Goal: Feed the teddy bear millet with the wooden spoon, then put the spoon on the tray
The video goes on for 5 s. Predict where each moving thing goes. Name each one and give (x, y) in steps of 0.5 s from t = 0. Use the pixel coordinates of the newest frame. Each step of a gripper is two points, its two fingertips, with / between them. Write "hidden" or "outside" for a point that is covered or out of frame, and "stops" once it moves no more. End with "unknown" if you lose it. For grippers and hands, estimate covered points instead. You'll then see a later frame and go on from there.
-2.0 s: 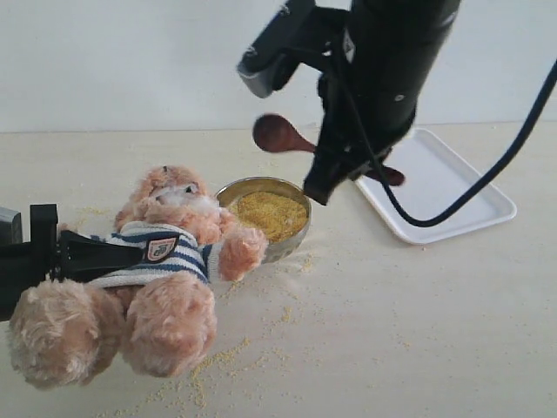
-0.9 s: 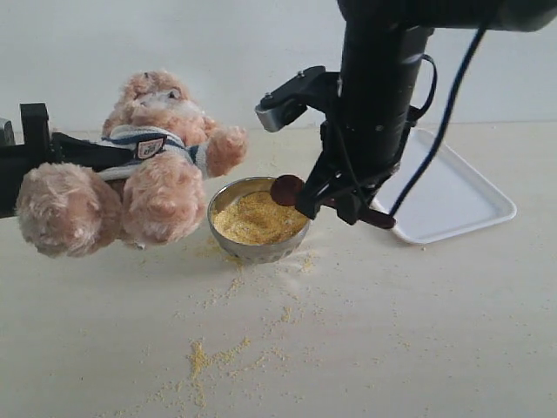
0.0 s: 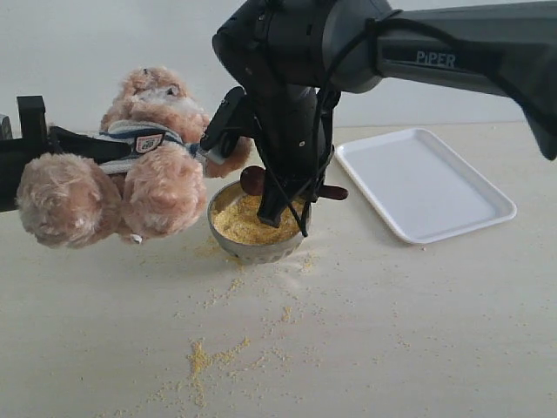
teddy bear in striped sweater: (130, 161) (126, 158) (129, 158) (129, 158) (129, 158) (124, 157) (119, 157) (118, 175) (122, 213) (124, 229) (124, 229)
dark red wooden spoon: (291, 185) (272, 206) (287, 216) (286, 218) (282, 218) (284, 203) (288, 185) (284, 167) (266, 163) (234, 163) (207, 159)
robot's left gripper: (135, 178)/(136, 151) (131, 177)/(132, 150) (130, 175)/(131, 148) (130, 175)/(131, 148) (130, 175)/(131, 148) (127, 174)/(128, 148) (115, 172)/(116, 146) (119, 194)/(121, 169) (125, 247)/(128, 220) stops
robot's right gripper: (309, 199)/(314, 188) (291, 218)/(296, 208) (308, 232)/(313, 222) (297, 243)/(303, 233) (295, 240)/(302, 230) (293, 235)/(301, 225) (305, 203)/(314, 196) (300, 175)/(310, 168) (285, 177)/(295, 171) (247, 184)/(258, 179) (201, 177)/(212, 170)

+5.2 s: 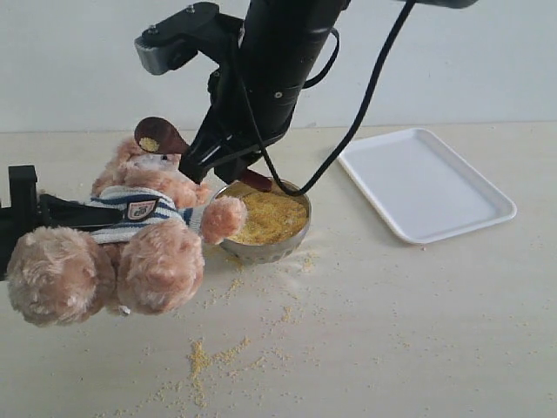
dark red wooden spoon: (200, 156) (181, 167) (202, 165) (178, 147) (181, 140) (195, 126) (251, 109) (304, 80) (385, 94) (427, 210) (432, 252)
robot's right gripper: (219, 178)/(229, 169) (210, 186)/(216, 175) (232, 182)/(236, 169) (207, 158)/(208, 143) (210, 154)/(212, 139) (216, 141)/(221, 128) (252, 134)/(263, 127) (306, 98)/(319, 96) (390, 103)/(402, 107) (432, 262)/(444, 262) (435, 270)/(447, 269)

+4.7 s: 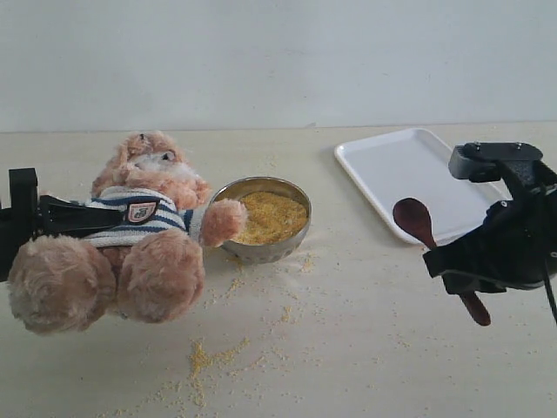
dark red wooden spoon: (440, 258) (426, 248) (416, 208) (406, 167) (405, 146) (414, 157) (415, 171) (412, 178) stops
robot's right gripper: (443, 284)/(456, 282) (429, 274)/(441, 273) (440, 236)/(453, 235) (442, 209)/(455, 208) (396, 173)/(406, 172) (411, 190)/(421, 189) (412, 182)/(426, 180) (406, 189)/(430, 186) (413, 128)/(440, 126) (462, 70)/(463, 70) outside

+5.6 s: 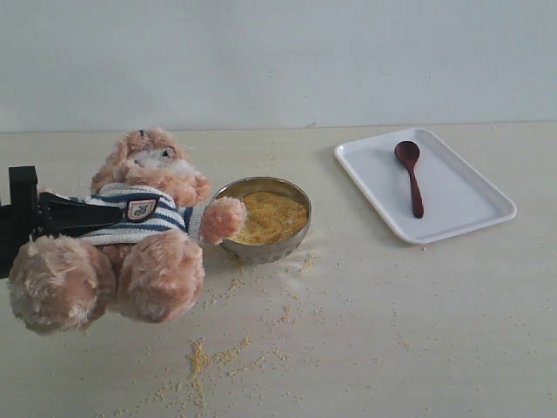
teddy bear in striped sweater: (124, 231) (124, 231) (124, 231) (124, 232) (124, 231) (124, 228) (123, 231) (116, 238) (112, 250) (101, 267) (97, 272)
robot's left gripper: (124, 241)/(127, 216) (124, 241)/(127, 216) (124, 241)/(127, 216) (124, 241)/(127, 216) (124, 240)/(127, 216) (123, 234)/(127, 210) (122, 233)/(126, 211) (103, 241)/(111, 221) (99, 244)/(109, 227) (86, 256)/(101, 243) (79, 264)/(95, 252)

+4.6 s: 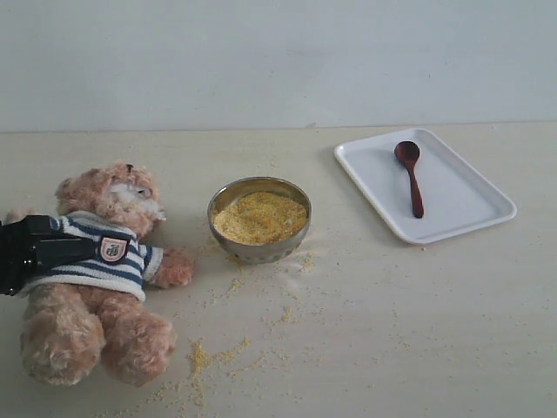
robot's left gripper: (83, 260)/(98, 247) (79, 265)/(95, 252) (64, 274)/(100, 248) (65, 256)/(101, 217) outside/(23, 143) outside outside outside outside outside outside

